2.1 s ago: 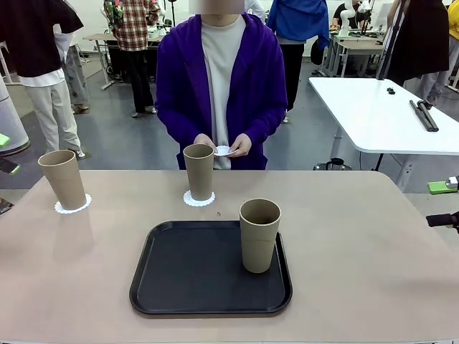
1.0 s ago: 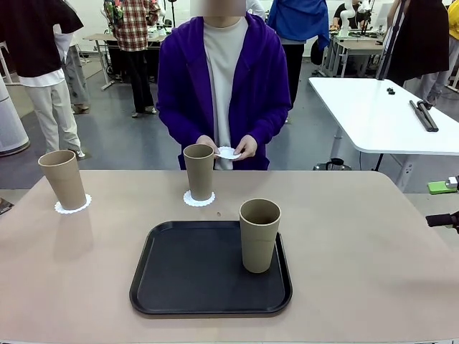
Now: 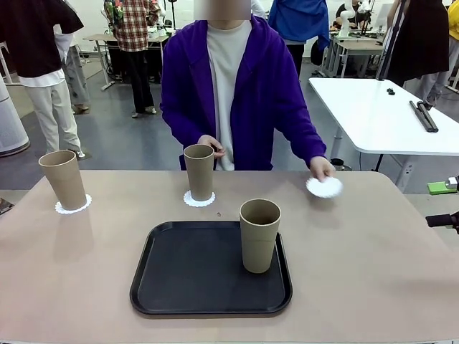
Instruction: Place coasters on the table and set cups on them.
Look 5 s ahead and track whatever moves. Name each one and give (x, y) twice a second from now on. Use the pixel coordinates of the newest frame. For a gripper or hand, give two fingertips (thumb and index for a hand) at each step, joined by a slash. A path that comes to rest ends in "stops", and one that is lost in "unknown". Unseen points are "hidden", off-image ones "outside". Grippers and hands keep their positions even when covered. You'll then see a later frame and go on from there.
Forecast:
white scalloped coaster: (324, 187) (346, 208) stops
hand on the left: (222, 149)/(224, 153) (218, 148)/(220, 153) (218, 151)/(222, 156) outside outside outside (217, 156)/(216, 161) (220, 158)/(217, 163) (222, 161)/(217, 164) outside outside
hand on the right: (322, 180)/(329, 178) (340, 199)/(346, 196) (236, 156)/(235, 161) (209, 157)/(212, 167) (207, 158)/(209, 168) (209, 157)/(212, 168) (214, 151)/(214, 168) (214, 152)/(214, 168) (214, 153)/(214, 168) (214, 156)/(215, 169) (213, 160)/(216, 169)
robot's right gripper: (427, 220)/(428, 189) (427, 220)/(428, 189) (427, 220)/(428, 189) (427, 220)/(428, 189) (427, 220)/(428, 189) (404, 194)/(395, 173) (366, 194)/(357, 202) (343, 205)/(339, 226) (348, 203)/(343, 222) (319, 197)/(326, 221) (299, 201)/(313, 228)

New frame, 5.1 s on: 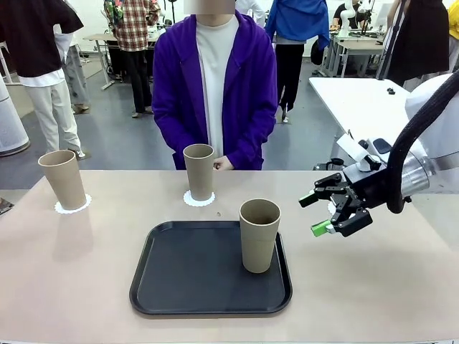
tall tan cup: (259, 235) (259, 235) (259, 235) (259, 235) (259, 235) (259, 235) (259, 235) (259, 235) (258, 235) (258, 227) (263, 183)
robot's right gripper: (300, 205)/(313, 231) (301, 200)/(314, 227) (292, 200)/(302, 226) (288, 212)/(299, 236) (277, 224)/(288, 246) (268, 232)/(280, 253) (261, 232)/(275, 255) (251, 234)/(266, 256) (241, 239)/(252, 257) (240, 237)/(254, 257) (247, 184)/(255, 199)

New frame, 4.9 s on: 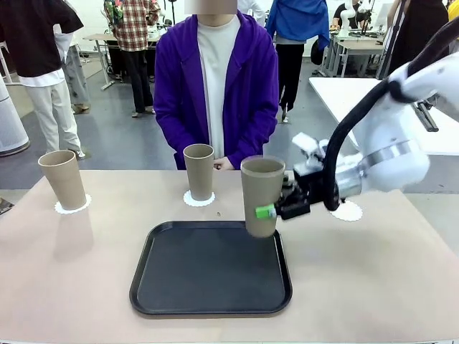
tall tan cup: (262, 196) (269, 133) (269, 134) (330, 133) (382, 130) (384, 130) (378, 138) (365, 164) (353, 181) stops
robot's right gripper: (246, 199)/(254, 216) (253, 138)/(258, 149) (253, 139)/(258, 149) (310, 137)/(311, 145) (364, 134)/(363, 139) (366, 134)/(365, 140) (360, 138)/(361, 147) (347, 167)/(349, 179) (337, 182)/(338, 192) stops

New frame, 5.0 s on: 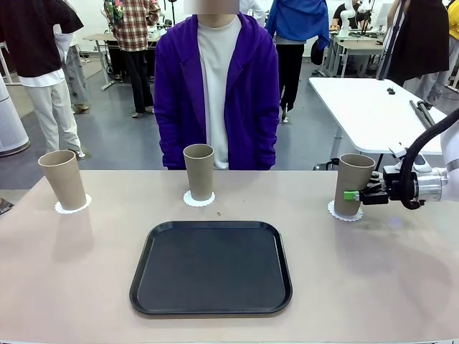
robot's right gripper: (336, 185)/(339, 195) (337, 186)/(340, 198) (337, 185)/(341, 199) (338, 186)/(342, 200) (341, 191)/(345, 205) (355, 195)/(358, 208) (383, 191)/(384, 201) (408, 183)/(392, 182) (413, 171)/(382, 170) (414, 162)/(382, 163) (414, 163)/(382, 164)

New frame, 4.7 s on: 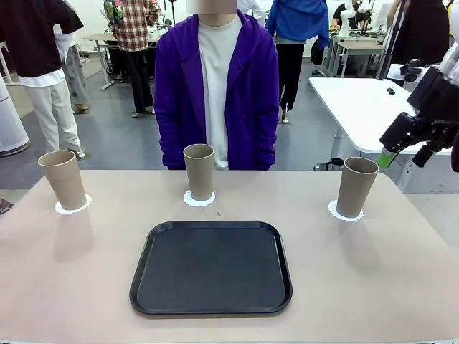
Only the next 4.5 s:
robot's right gripper: (414, 163)/(382, 164) (413, 163)/(381, 164) (413, 163)/(381, 162) (443, 148)/(427, 118) (445, 175)/(449, 141) (448, 192)/(453, 162) stops

